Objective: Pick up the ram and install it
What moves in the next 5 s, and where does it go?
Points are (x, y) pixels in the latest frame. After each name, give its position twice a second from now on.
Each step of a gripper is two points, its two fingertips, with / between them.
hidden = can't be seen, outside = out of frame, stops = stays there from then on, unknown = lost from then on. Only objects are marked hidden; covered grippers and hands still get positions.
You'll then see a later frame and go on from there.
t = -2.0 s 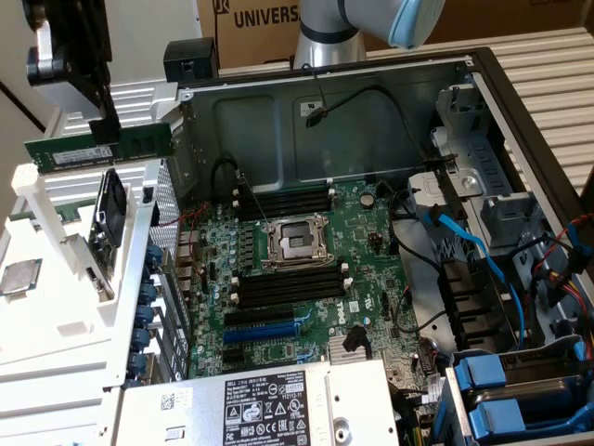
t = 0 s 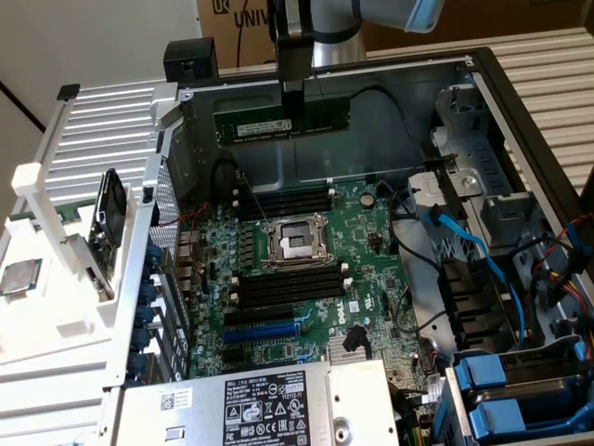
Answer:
green RAM stick: (282, 121) (285, 124) (288, 128) (291, 131) (293, 135) (292, 135) (291, 135) (289, 135) (286, 135) stops
black robot gripper: (294, 117)/(294, 112) (297, 121)/(297, 116) (299, 124)/(299, 119) (301, 128)/(301, 123) (303, 131)/(303, 126) (302, 131)/(302, 126) (301, 131)/(301, 126) (299, 131)/(299, 126) (296, 132)/(296, 127) stops

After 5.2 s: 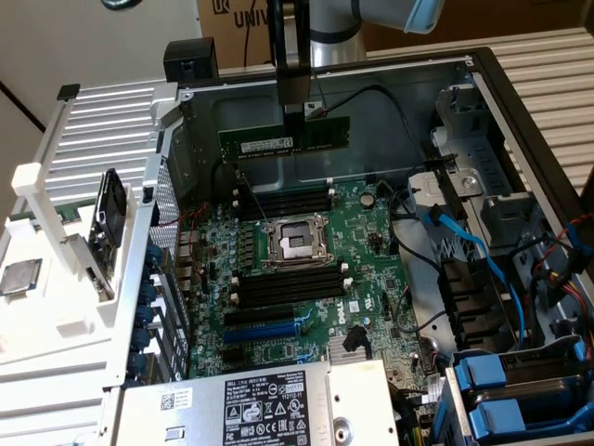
green RAM stick: (285, 139) (285, 143) (285, 146) (285, 148) (285, 151) (285, 163) (287, 179) (288, 185) (289, 191) (289, 197) (290, 205)
black robot gripper: (294, 136)/(294, 131) (294, 139)/(294, 134) (294, 142)/(294, 137) (294, 144)/(294, 140) (294, 148)/(294, 144) (296, 160)/(296, 156) (297, 177)/(297, 172) (298, 183)/(298, 178) (298, 189)/(298, 184) (299, 195)/(299, 190) (300, 203)/(300, 198)

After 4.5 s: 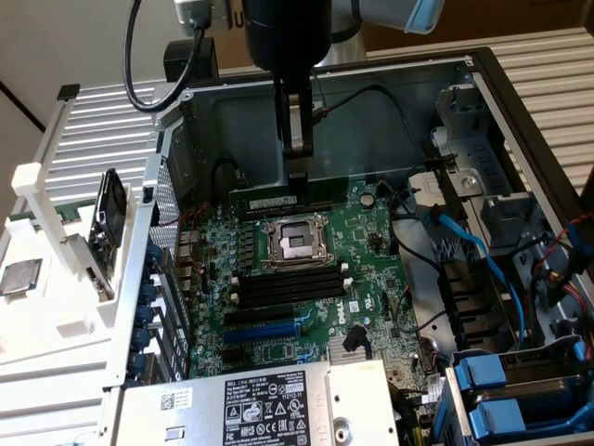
green RAM stick: (289, 197) (290, 205) (291, 212) (291, 217) (292, 219) (292, 221) (293, 228) (293, 234) (293, 240) (293, 245) (293, 251)
black robot gripper: (299, 195)/(299, 190) (300, 203)/(300, 198) (300, 210)/(300, 205) (301, 216)/(301, 212) (301, 218)/(301, 214) (301, 220)/(301, 216) (301, 227)/(301, 222) (302, 233)/(302, 228) (302, 239)/(302, 234) (303, 244)/(303, 240) (303, 250)/(303, 246)

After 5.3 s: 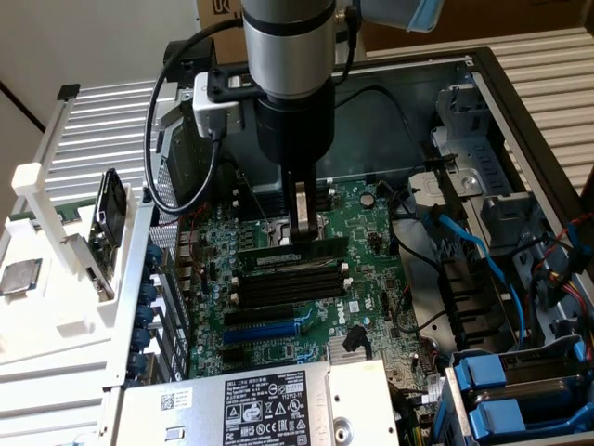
green RAM stick: (293, 255) (292, 257) (290, 259) (290, 261) (290, 264) (290, 266) (290, 267) (291, 268) (291, 269) stops
black robot gripper: (303, 254)/(303, 249) (303, 256)/(303, 251) (302, 258)/(302, 253) (302, 260)/(302, 255) (303, 263)/(303, 258) (303, 265)/(303, 260) (303, 266)/(303, 261) (303, 267)/(303, 262) (303, 268)/(303, 264) stops

